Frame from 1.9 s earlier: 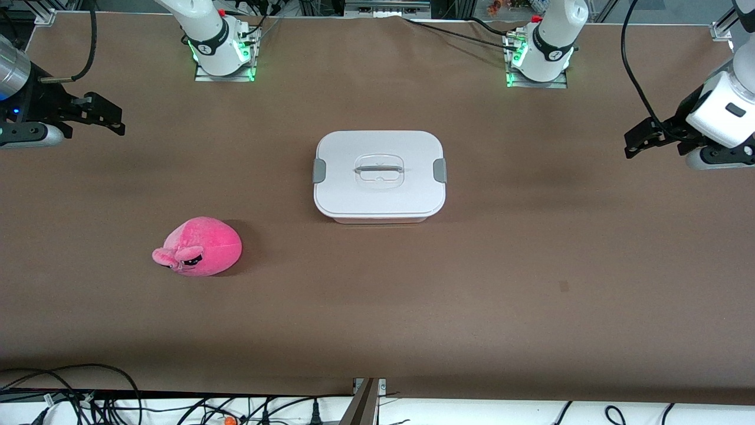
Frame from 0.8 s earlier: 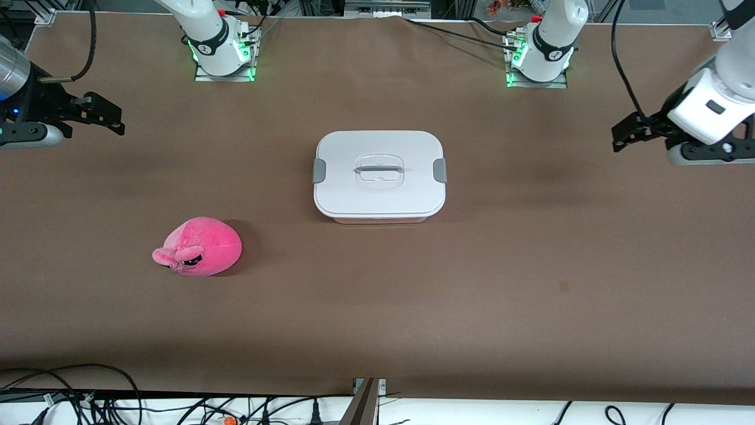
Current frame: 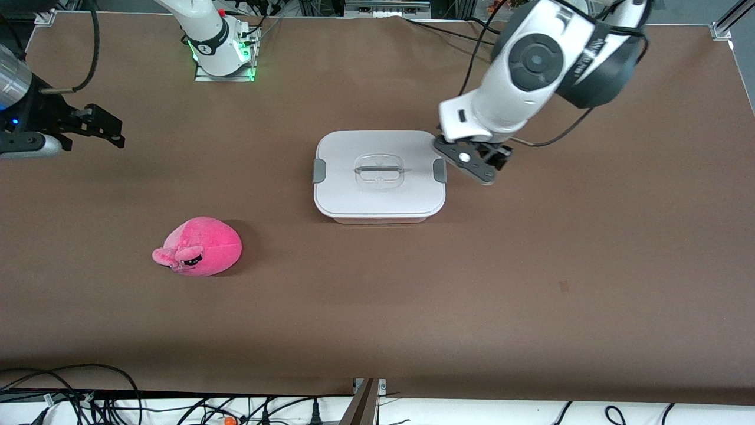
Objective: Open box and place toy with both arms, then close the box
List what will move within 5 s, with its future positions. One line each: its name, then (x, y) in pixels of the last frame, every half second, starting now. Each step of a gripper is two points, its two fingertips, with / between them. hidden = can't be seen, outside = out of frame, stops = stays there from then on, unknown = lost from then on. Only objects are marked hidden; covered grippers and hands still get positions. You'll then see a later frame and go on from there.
white box lid with handle: (379, 174) (379, 174) (379, 174) (379, 174) (383, 162) (432, 153) (515, 174) (553, 203) (551, 214) (543, 214) (541, 213)
pink plush toy: (199, 246) (199, 246) (199, 246) (199, 246) (199, 246) (196, 247) (217, 222) (281, 190) (336, 170) (352, 169) (356, 179)
robot's left gripper: (447, 140)/(479, 163) (423, 133)/(433, 170) (384, 151)/(388, 185) (378, 162)/(379, 175) (376, 162)/(376, 164) (421, 133)/(422, 136) (519, 171)/(519, 174) (562, 206)/(562, 209) (560, 217)/(560, 220) (528, 209)/(528, 212) (542, 215)/(543, 218)
robot's right gripper: (73, 147)/(121, 145) (114, 192)/(155, 189) (156, 222)/(193, 218) (166, 236)/(200, 233) (178, 242)/(195, 239) (179, 243)/(182, 242) (189, 213)/(192, 211) (264, 180)/(266, 178) (342, 147)/(342, 145) (352, 157)/(353, 155) (357, 172)/(357, 170)

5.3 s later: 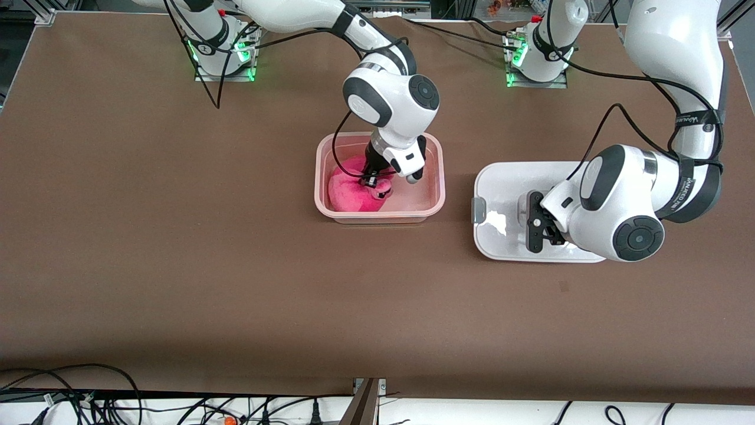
white box lid with handle: (543, 211) (531, 205) (510, 199) (468, 190) (404, 177) (383, 174) stops
pink plush toy: (360, 185) (377, 185) (384, 185) (385, 185) hidden hidden hidden hidden hidden hidden hidden
robot's left gripper: (542, 212)/(542, 214) (528, 204)/(528, 207) (519, 202)/(519, 204) (471, 187)/(471, 190) (402, 174)/(402, 176) (376, 168)/(376, 171) (376, 170)/(377, 173) (377, 170)/(377, 172) (378, 169)/(378, 172) (394, 157)/(398, 180) (458, 152)/(477, 188)
robot's right gripper: (361, 184)/(362, 178) (381, 198)/(393, 175) (338, 215)/(364, 192) (210, 196)/(255, 177) (127, 157)/(173, 149) (103, 135)/(148, 131) (86, 132)/(135, 130) (80, 130)/(129, 128) (66, 126)/(115, 127) stops

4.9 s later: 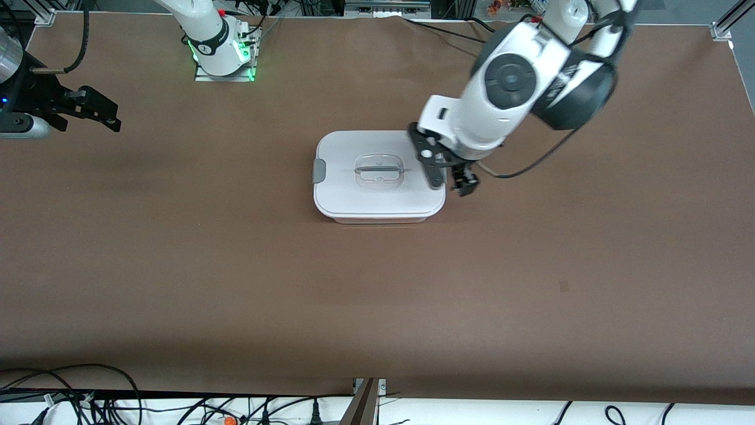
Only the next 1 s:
robot's left gripper: (437, 150)/(452, 186) (517, 164)/(549, 195) (573, 165)/(617, 187)

